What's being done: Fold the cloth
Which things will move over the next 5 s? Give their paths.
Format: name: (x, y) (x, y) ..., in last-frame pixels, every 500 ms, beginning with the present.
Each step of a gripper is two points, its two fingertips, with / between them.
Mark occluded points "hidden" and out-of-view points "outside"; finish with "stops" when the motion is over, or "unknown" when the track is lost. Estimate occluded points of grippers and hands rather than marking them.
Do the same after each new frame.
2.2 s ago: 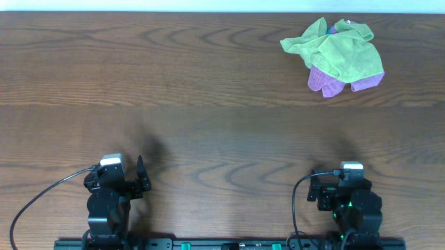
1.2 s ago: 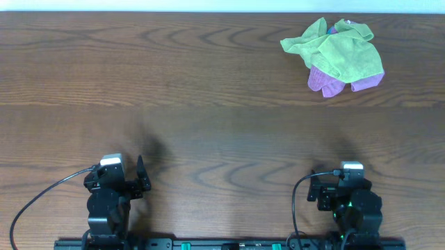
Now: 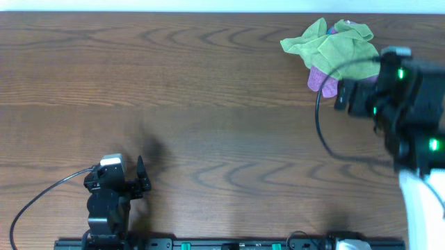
green cloth: (346, 53) (346, 53) (345, 54) (345, 54) (341, 58) (332, 67) (324, 76) (284, 108) (236, 142) (232, 136) (232, 126)
robot's right gripper: (339, 78)/(383, 81) (327, 40)/(365, 42) (323, 37)/(358, 39) (312, 44)/(342, 50) (322, 47)/(340, 51) (334, 47)/(334, 47) (345, 44)/(345, 44) (304, 77)/(304, 77) (239, 123)/(239, 123) (231, 111)/(231, 111) (232, 77)/(265, 66)

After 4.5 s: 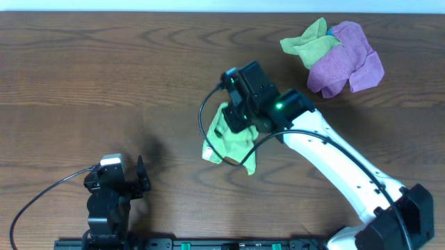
green cloth: (232, 136) (232, 126) (232, 116) (232, 106) (233, 106) (237, 106) (254, 106) stops
robot's left gripper: (105, 162)/(140, 158) (105, 162)/(140, 158) (105, 162)/(140, 158) (105, 162)/(140, 158) (105, 162)/(140, 158) (105, 162)/(140, 158) (105, 162)/(141, 158) (118, 161)/(152, 159) (136, 122)/(169, 117) (193, 110)/(214, 95) (214, 120)/(232, 101)
robot's right gripper: (231, 111)/(231, 111) (232, 77)/(265, 66) (235, 108)/(269, 99) (235, 114)/(261, 114) (251, 107)/(258, 108) (275, 105)/(275, 105) (284, 82)/(315, 82) (259, 87)/(291, 88) (253, 98)/(285, 100) (253, 102)/(284, 103) (254, 104)/(284, 105)

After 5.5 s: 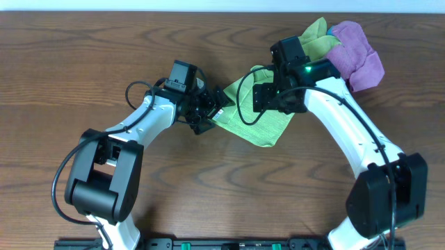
green cloth: (254, 106) (254, 106) (254, 106) (255, 106) (253, 105) (242, 108) (238, 112) (241, 115) stops
robot's left gripper: (215, 124)/(234, 104) (218, 124)/(236, 104) (221, 123)/(238, 103) (231, 112)/(232, 111) (213, 103)/(213, 102) (180, 114)/(180, 113) (174, 133)/(174, 133) (189, 140)/(189, 140) (188, 140)/(189, 140) (189, 141)/(189, 140) (174, 130)/(174, 129)
robot's right gripper: (254, 105)/(284, 106) (255, 105)/(284, 106) (255, 105)/(284, 106) (256, 105)/(283, 106) (258, 112)/(286, 113) (266, 126)/(295, 126) (255, 155)/(281, 162) (251, 151)/(274, 163) (247, 151)/(268, 163) (258, 152)/(261, 154) (270, 140)/(270, 140)

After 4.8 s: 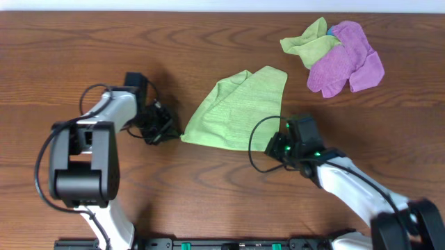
green cloth: (241, 112) (243, 115) (243, 116) (243, 116) (244, 116) (240, 116) (226, 118) (219, 120) (219, 99) (220, 60) (224, 28)
robot's left gripper: (179, 135)/(179, 135) (172, 136)/(174, 134) (164, 142)/(184, 121) (176, 134)/(196, 119) (195, 137)/(205, 131) (204, 130)/(204, 130) (172, 135)/(172, 135) (171, 145)/(171, 144) (167, 102)/(167, 102) (167, 37)/(167, 36) (167, 10)/(167, 10)
robot's right gripper: (269, 145)/(269, 145) (271, 147)/(271, 147) (271, 147)/(271, 147) (270, 146)/(270, 146) (269, 147)/(269, 147) (269, 147)/(269, 147) (258, 136)/(258, 136) (241, 131)/(241, 131) (255, 87)/(255, 87) (258, 29)/(258, 29) (276, 12)/(276, 12)

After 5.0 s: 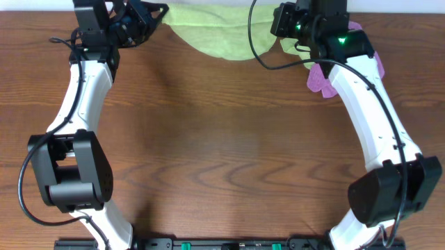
green cloth: (224, 28) (229, 64) (231, 81) (236, 98) (248, 123) (250, 125) stops
robot's left gripper: (167, 10)/(167, 10) (173, 57)/(174, 56) (175, 91)/(176, 91) (177, 120)/(178, 120) (182, 148)/(183, 148) (176, 160)/(194, 144) (187, 174)/(203, 157) (206, 167)/(221, 150) (213, 156)/(213, 156) stops
robot's right gripper: (276, 12)/(276, 12) (278, 47)/(278, 47) (280, 76)/(280, 76) (286, 110)/(286, 110) (285, 160)/(288, 160) (283, 161)/(316, 166) (291, 174)/(321, 183) (285, 167)/(309, 177) (285, 167)/(309, 177) (282, 158)/(303, 168) (293, 161)/(293, 161)

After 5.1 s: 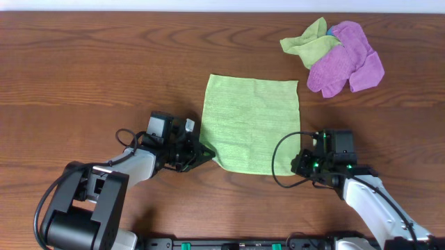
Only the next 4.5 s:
green cloth: (251, 126) (254, 140) (251, 136) (251, 127) (252, 123) (253, 120) stops
robot's left gripper: (215, 155)/(215, 155) (212, 176)/(212, 175) (206, 169)/(206, 169) (207, 136)/(208, 135) (213, 106)/(213, 106) (214, 105)/(214, 104) (211, 103)/(211, 103) (213, 109)/(213, 108) (202, 112)/(217, 98) (197, 106)/(210, 93)
robot's right gripper: (293, 163)/(293, 163) (291, 178)/(291, 178) (293, 166)/(293, 166) (295, 143)/(295, 143) (299, 128)/(299, 128) (298, 108)/(298, 108) (297, 105)/(297, 105) (297, 107)/(299, 108) (293, 108)/(302, 112) (296, 118)/(309, 125)

